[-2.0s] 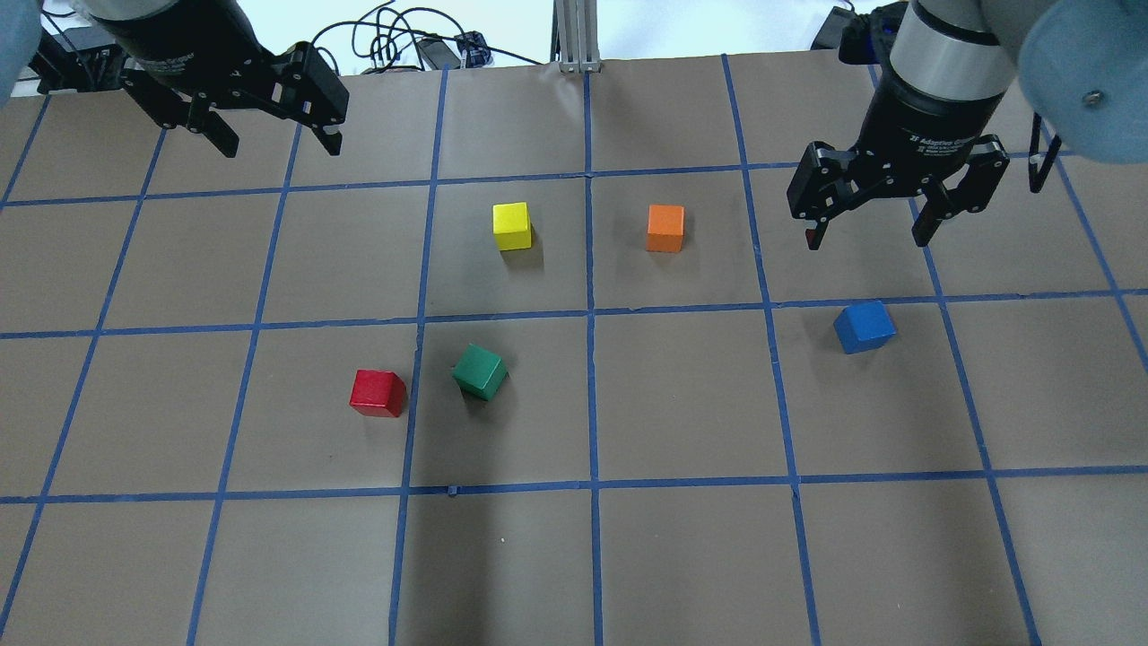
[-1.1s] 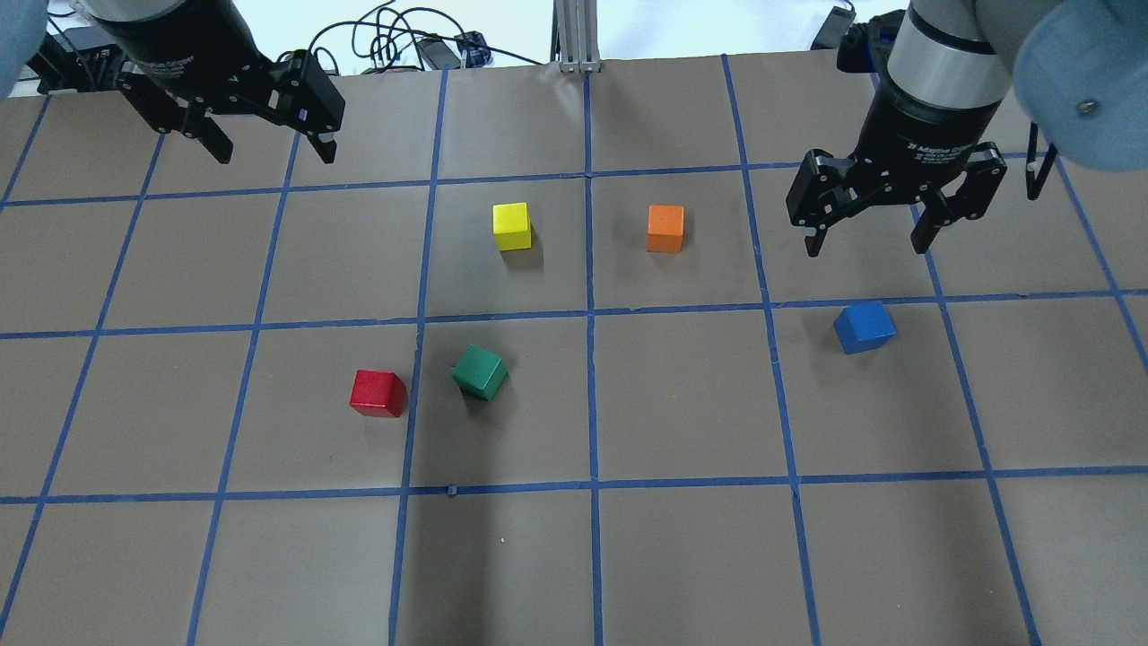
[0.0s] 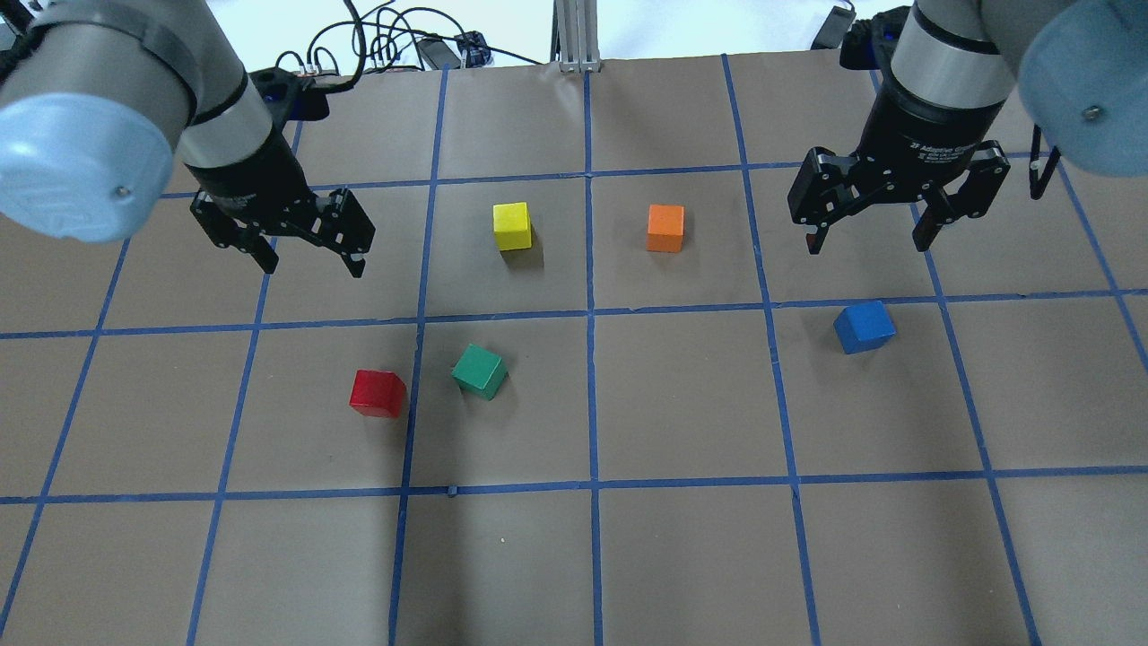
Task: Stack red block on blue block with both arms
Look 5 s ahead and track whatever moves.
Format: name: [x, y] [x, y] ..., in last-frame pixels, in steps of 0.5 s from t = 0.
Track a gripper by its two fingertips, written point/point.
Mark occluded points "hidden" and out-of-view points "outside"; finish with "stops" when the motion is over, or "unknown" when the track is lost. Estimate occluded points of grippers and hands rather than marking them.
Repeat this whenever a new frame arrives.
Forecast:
red block: [377, 393] [377, 393] [377, 391] [380, 371] [382, 350] [414, 317] [508, 301] [572, 313] [578, 319] stops
robot's left gripper: [277, 268]/[357, 271] [323, 334]/[390, 343] [330, 369]/[393, 377] [345, 391]/[400, 397] [353, 370]/[390, 374] [396, 317]/[435, 316] [500, 299]/[539, 296] [555, 316]/[593, 313] [558, 321]/[603, 320] [515, 264]/[582, 261] [363, 204]/[442, 208]
robot's right gripper: [815, 246]/[913, 244] [815, 248]/[913, 245] [818, 248]/[916, 245] [822, 249]/[921, 245] [819, 258]/[917, 255] [819, 260]/[917, 256] [819, 260]/[917, 257] [819, 262]/[916, 259] [818, 264]/[916, 261] [820, 256]/[917, 254] [793, 224]/[884, 223]

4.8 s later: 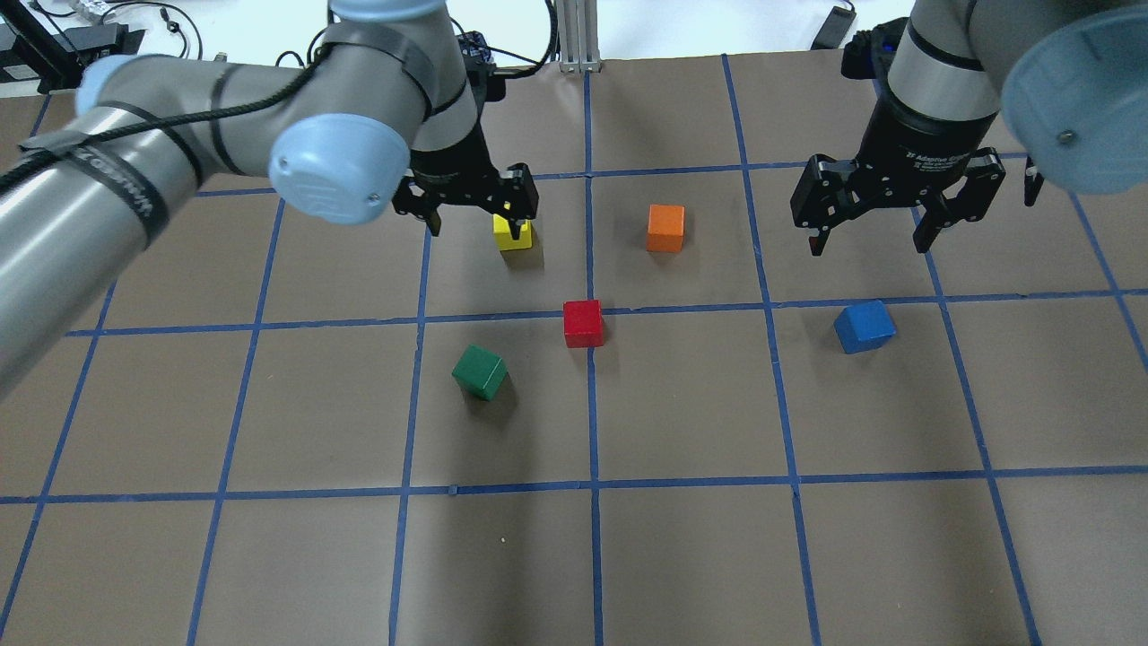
red block: [583, 323] [583, 323] [583, 323] [583, 323] [583, 323] [583, 323] [584, 322] [587, 318] [596, 307] [652, 270] [762, 239]
robot's left gripper: [438, 228]/[511, 231] [295, 187]/[384, 192] [246, 190]/[340, 192] [243, 186]/[336, 188] [243, 187]/[336, 190] [246, 197]/[338, 200] stops
robot's right gripper: [816, 246]/[912, 243] [732, 210]/[813, 208] [631, 233]/[703, 230] [592, 264]/[661, 260] [574, 286]/[639, 282] [562, 302]/[625, 297] [561, 311]/[623, 306] [567, 305]/[610, 302] [574, 292]/[612, 290] [626, 252]/[667, 252] [737, 217]/[781, 217]

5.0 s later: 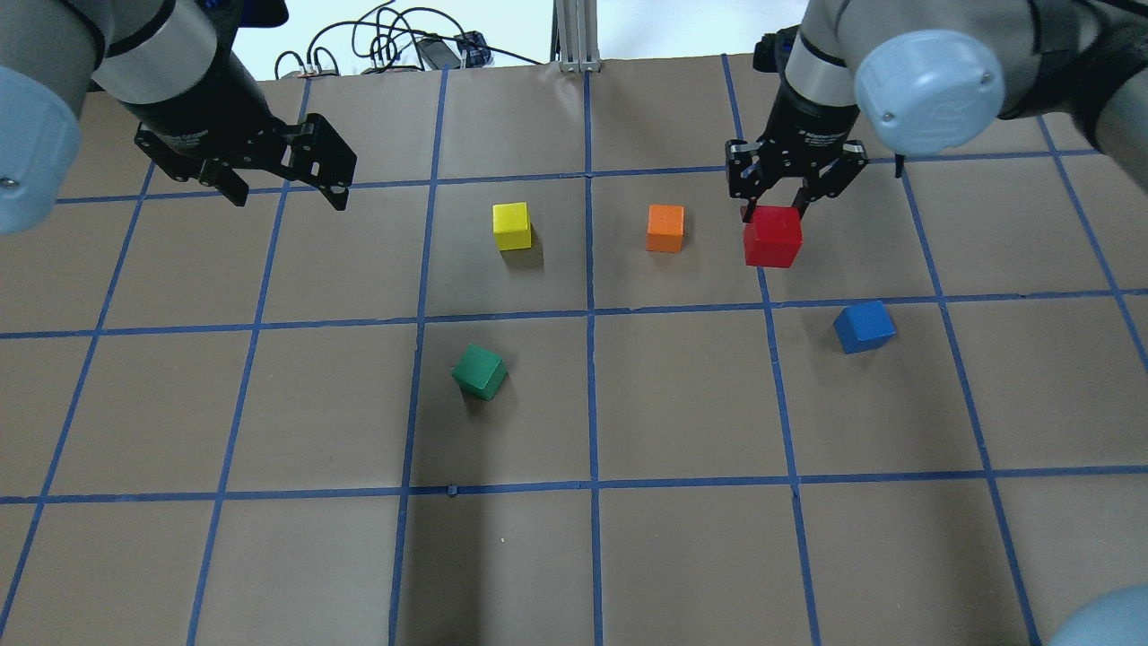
red block: [773, 237] [842, 253] [864, 275] [882, 297] [890, 309] stops
robot's right gripper: [749, 215]/[793, 215] [821, 229]/[865, 227] [867, 267]/[907, 262] [884, 291]/[922, 286] [853, 287]/[890, 277] [857, 286]/[894, 275] [856, 290]/[893, 280] [855, 294]/[894, 283] [846, 294]/[910, 277] [866, 273]/[933, 256] [882, 239]/[962, 228]

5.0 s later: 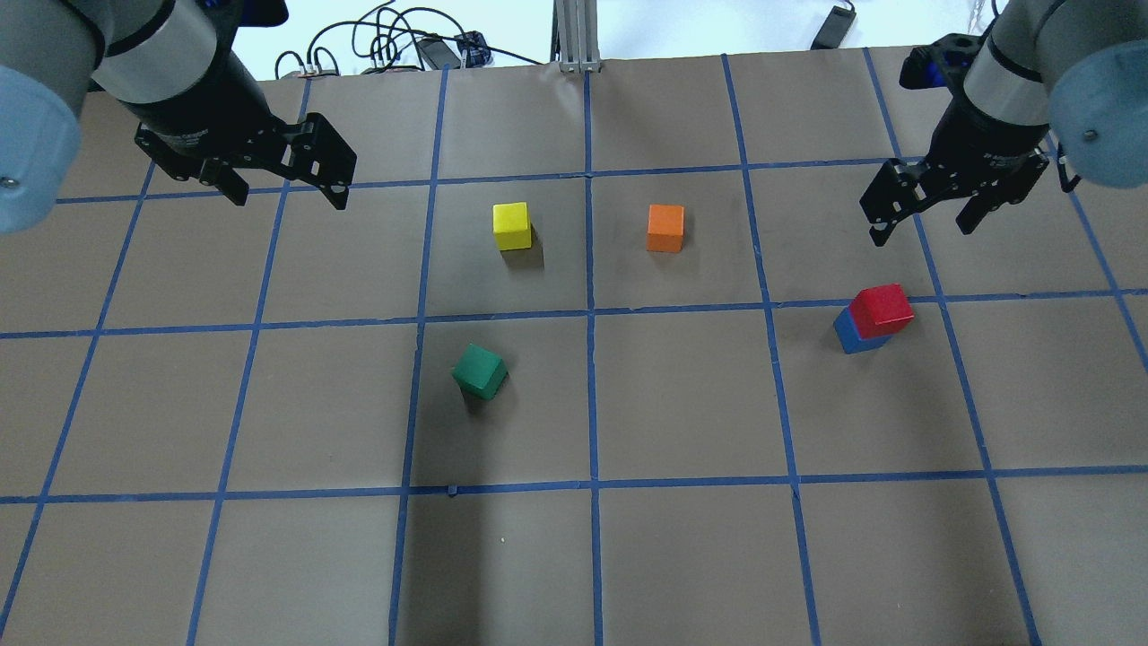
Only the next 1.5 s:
robot's left gripper: [248, 197]/[340, 200] [249, 198]/[340, 201] [243, 192]/[336, 195] [240, 176]/[333, 177]
robot's right gripper: [878, 238]/[958, 227] [814, 226]/[901, 209] [815, 212]/[907, 201] [794, 211]/[888, 213]

